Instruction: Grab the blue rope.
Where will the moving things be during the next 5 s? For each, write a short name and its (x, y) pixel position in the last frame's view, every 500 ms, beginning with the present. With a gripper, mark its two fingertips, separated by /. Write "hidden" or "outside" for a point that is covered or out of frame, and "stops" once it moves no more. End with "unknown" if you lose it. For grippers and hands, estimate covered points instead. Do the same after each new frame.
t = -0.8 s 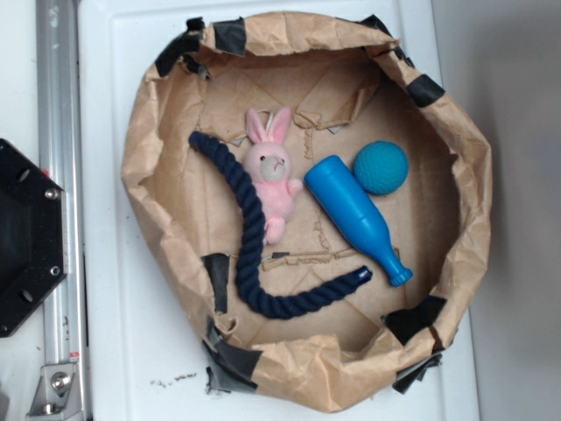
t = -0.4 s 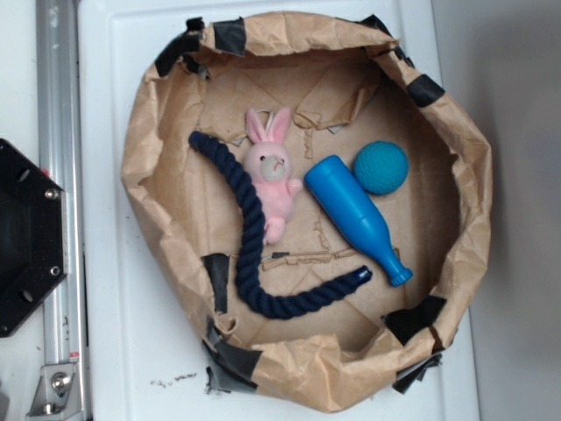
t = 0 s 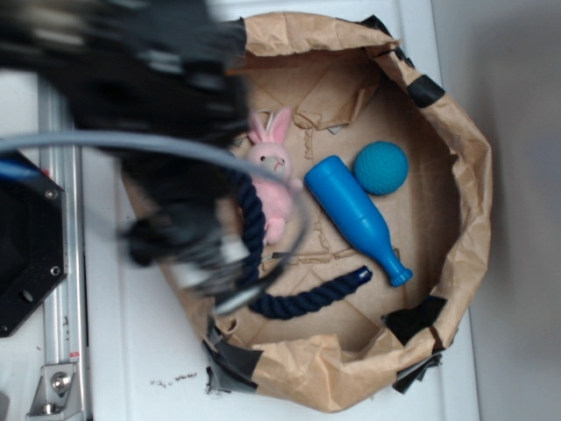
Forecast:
dark blue rope: (258, 244) (258, 244) (258, 244) (258, 244) (260, 236) (261, 210) (258, 185) (264, 199) (270, 213) (271, 220) (271, 221)
pink plush bunny: (270, 178) hidden hidden hidden hidden hidden (327, 133) (320, 156) (314, 178) (311, 187) hidden
teal ball: (380, 168) (380, 168) (380, 168) (380, 168) (389, 166) (408, 164) (407, 166) (405, 166) (404, 165) stops
black robot gripper: (153, 206)/(210, 180) (177, 201)/(233, 174) (202, 197)/(255, 169) (223, 196)/(271, 169) (245, 195)/(276, 177) (277, 168)/(302, 154) (281, 140)/(307, 128) (290, 157)/(319, 144) (299, 173)/(330, 160) (289, 177)/(337, 160) (279, 175)/(332, 157)

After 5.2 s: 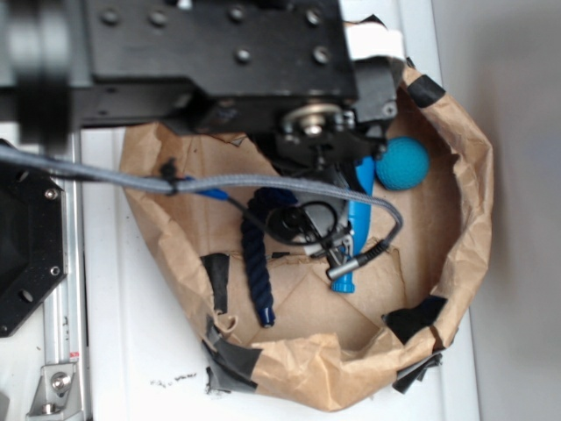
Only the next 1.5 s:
dark blue rope: (271, 221) (272, 218) (277, 206) (281, 193)
black robot gripper: (276, 175)/(329, 156) (301, 175)/(347, 158) (316, 174)/(351, 157) (330, 172)/(354, 156)

